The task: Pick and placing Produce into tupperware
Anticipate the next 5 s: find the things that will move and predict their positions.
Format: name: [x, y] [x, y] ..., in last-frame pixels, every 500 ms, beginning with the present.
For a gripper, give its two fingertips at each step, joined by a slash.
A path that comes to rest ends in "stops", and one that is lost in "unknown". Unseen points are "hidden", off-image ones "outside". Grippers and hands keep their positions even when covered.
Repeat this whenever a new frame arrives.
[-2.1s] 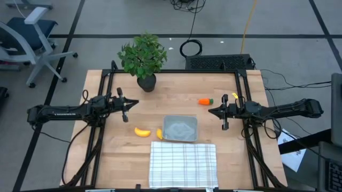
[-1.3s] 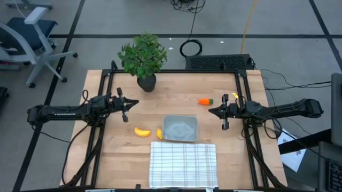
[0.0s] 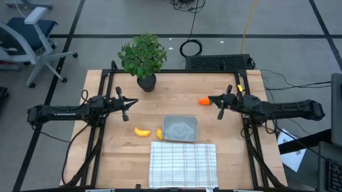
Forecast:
robot's right gripper: [209, 96]/[209, 96] [204, 85]/[204, 85] [201, 80]/[201, 80] [199, 83]/[199, 83] [202, 86]/[202, 86] [201, 92]/[203, 83] [201, 97]/[203, 88] [205, 104]/[206, 95] [203, 104]/[204, 96] [203, 106]/[205, 97] [203, 107]/[205, 98]

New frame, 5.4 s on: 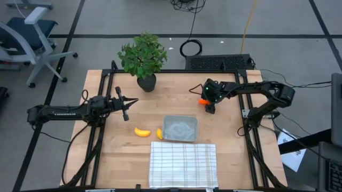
orange toy carrot: [206, 101] [206, 101] [205, 103] [203, 101] [200, 98] [197, 97] [197, 99] [196, 99] [195, 100] [192, 103] [190, 107]
robot's right gripper: [205, 107]/[207, 99] [205, 108]/[207, 101] [204, 107]/[205, 102] [201, 104]/[202, 99] [199, 100]/[200, 95] [195, 100]/[196, 95] [196, 102]/[196, 97] [196, 102]/[196, 97] [194, 102]/[195, 97] [193, 106]/[194, 101] [188, 110]/[188, 104]

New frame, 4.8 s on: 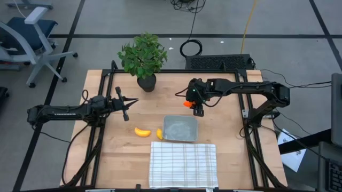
orange toy carrot: [191, 105] [189, 110] [186, 114] [184, 117] [182, 121] [181, 124] [181, 127] stops
robot's right gripper: [190, 108]/[190, 103] [188, 113]/[188, 107] [188, 117]/[187, 112] [183, 120]/[183, 115] [181, 123]/[180, 117] [181, 127]/[180, 121] [181, 128]/[180, 122] stops

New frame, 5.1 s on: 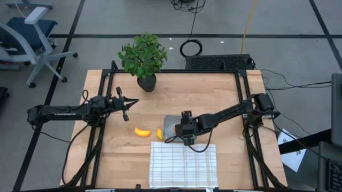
robot's right gripper: [181, 130]/[181, 125] [182, 131]/[181, 125] [182, 133]/[181, 127] [182, 133]/[181, 126] [174, 131]/[173, 126] [170, 126]/[170, 126] [169, 123]/[169, 123] [168, 123]/[168, 123] [167, 119]/[167, 119] [167, 117]/[167, 117] [167, 120]/[167, 120]

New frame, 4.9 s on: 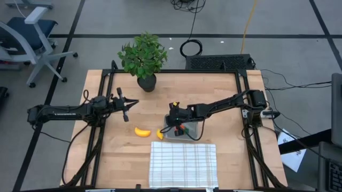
robot's right gripper: [167, 120]/[167, 120] [169, 122]/[169, 122] [168, 111]/[168, 111] [170, 112]/[170, 112] [170, 112]/[170, 112] [170, 113]/[170, 113] [169, 111]/[169, 111] [169, 106]/[169, 106] [176, 105]/[176, 105] [191, 102]/[191, 102] [200, 101]/[200, 101]

